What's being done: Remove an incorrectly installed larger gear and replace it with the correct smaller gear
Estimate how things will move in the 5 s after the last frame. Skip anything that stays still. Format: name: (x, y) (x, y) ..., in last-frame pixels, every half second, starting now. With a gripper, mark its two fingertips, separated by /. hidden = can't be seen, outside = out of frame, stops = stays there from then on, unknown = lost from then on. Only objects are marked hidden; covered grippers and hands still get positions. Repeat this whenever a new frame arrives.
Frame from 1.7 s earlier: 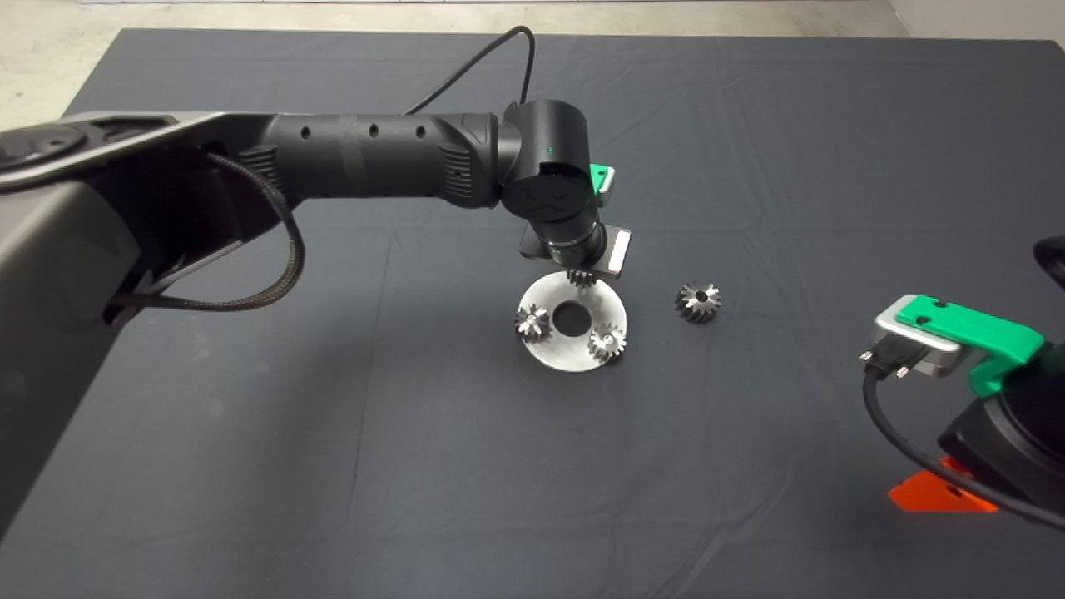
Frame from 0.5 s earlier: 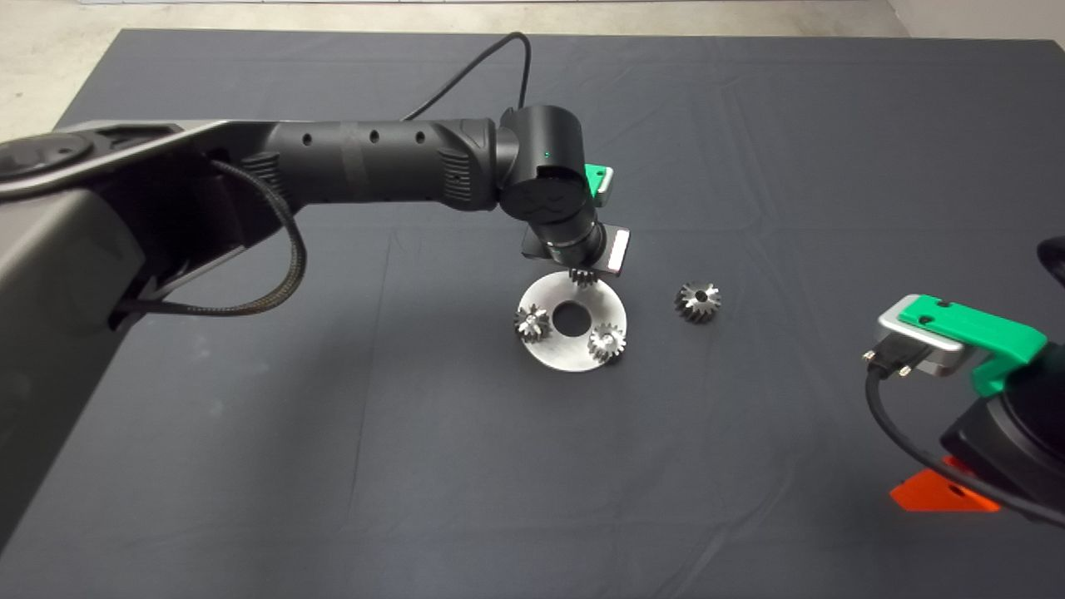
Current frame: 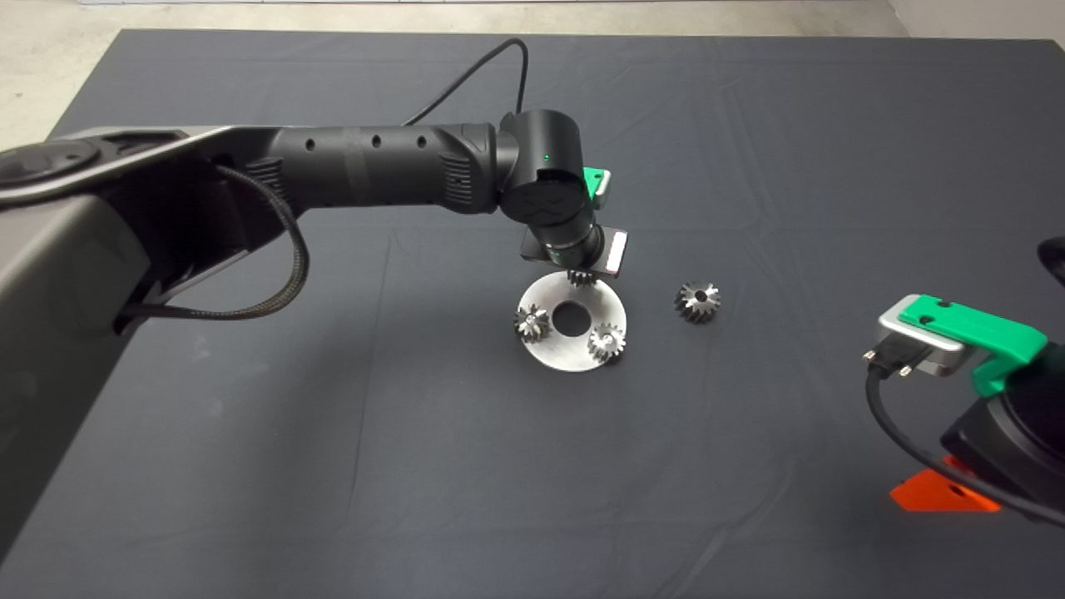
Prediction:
robot's left gripper: (577, 267)/(598, 271) (577, 267)/(598, 270) (576, 266)/(601, 270) (580, 264)/(613, 270) (584, 251)/(625, 259) (513, 284)/(565, 298) (303, 406)/(371, 413) (234, 525)/(312, 516) (276, 521)/(352, 520) (271, 522)/(346, 520) (264, 522)/(340, 518)
robot's right gripper: (915, 503)/(970, 447) (915, 503)/(971, 447) (916, 502)/(971, 447) (917, 502)/(972, 447) (917, 502)/(973, 447) (934, 501)/(994, 452) (942, 499)/(1005, 454) (946, 513)/(1014, 474) (919, 553)/(985, 510) stops

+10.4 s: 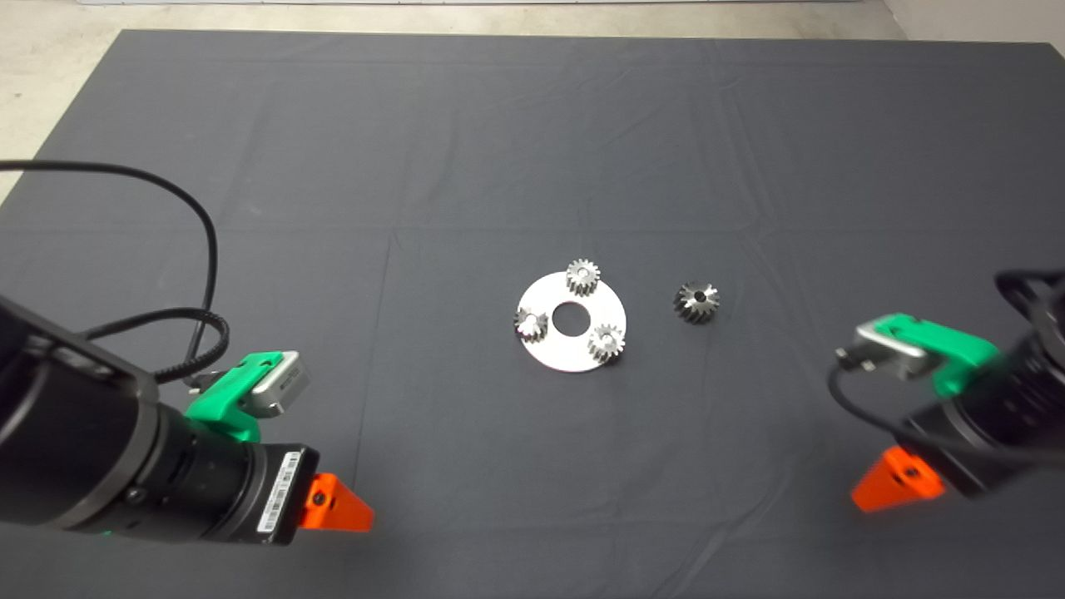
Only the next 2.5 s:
robot's right gripper: (880, 515)/(961, 470) (691, 326)/(762, 296) (526, 265)/(594, 233) (577, 288)/(637, 248) (578, 304)/(635, 257) (544, 296)/(603, 251)

